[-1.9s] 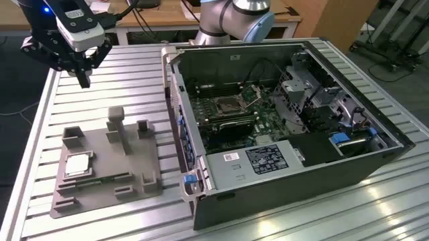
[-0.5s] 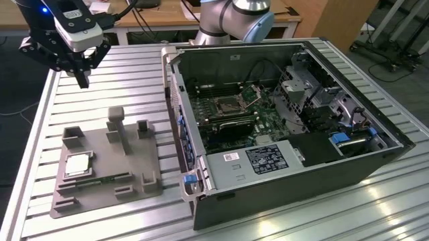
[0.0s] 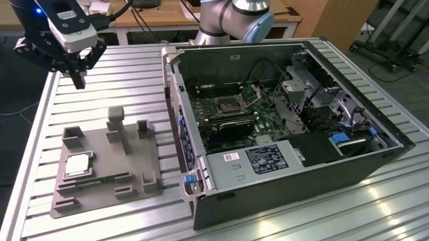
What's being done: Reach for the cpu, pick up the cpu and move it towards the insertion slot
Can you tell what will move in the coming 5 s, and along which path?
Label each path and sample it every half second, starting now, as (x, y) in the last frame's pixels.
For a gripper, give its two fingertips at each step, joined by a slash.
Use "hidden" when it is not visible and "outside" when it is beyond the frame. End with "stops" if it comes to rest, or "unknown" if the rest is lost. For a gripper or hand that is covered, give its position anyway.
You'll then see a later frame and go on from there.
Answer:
gripper: (104, 114)/(103, 114) (98, 115)/(98, 115) (96, 116)/(95, 116) (95, 116)/(95, 116) (95, 116)/(95, 116) (95, 116)/(95, 117) (94, 117)/(94, 117) (94, 117)/(93, 117) (93, 117)/(92, 117) (91, 117)/(91, 117) (89, 117)/(89, 118)

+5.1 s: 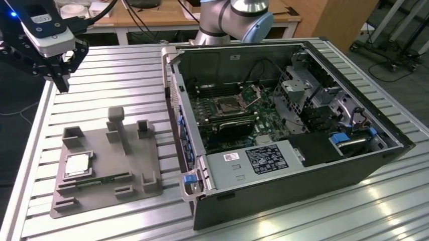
gripper: (89, 118)/(88, 118) (88, 118)/(88, 118) (88, 118)/(87, 118) (87, 120)/(87, 120) (84, 122)/(84, 122) (82, 122)/(82, 122) (88, 122)/(76, 123) (92, 122)/(72, 125) (91, 128)/(70, 130) (92, 131)/(70, 134) (94, 134)/(69, 137)

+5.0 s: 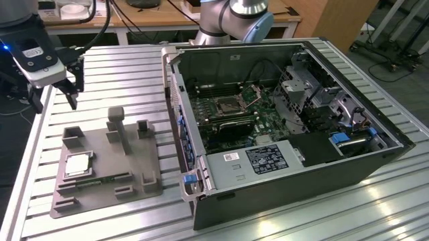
gripper: (94, 134)/(69, 137) (97, 136)/(68, 140) (99, 138)/(68, 143) (100, 141)/(69, 145) (98, 143)/(67, 148) (97, 143)/(66, 148) (97, 143)/(66, 148) (97, 144)/(66, 148) (98, 146)/(67, 151) (98, 153)/(67, 158) (99, 160)/(68, 165)

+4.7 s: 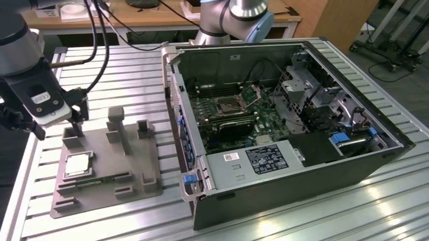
gripper: (99, 156)/(68, 161) (100, 161)/(69, 167) (100, 165)/(70, 170) (101, 167)/(71, 173) (101, 167)/(71, 173) (101, 168)/(71, 173) (102, 171)/(72, 177) (104, 174)/(75, 179) (105, 176)/(76, 181) (106, 178)/(78, 183) (107, 180)/(79, 185)

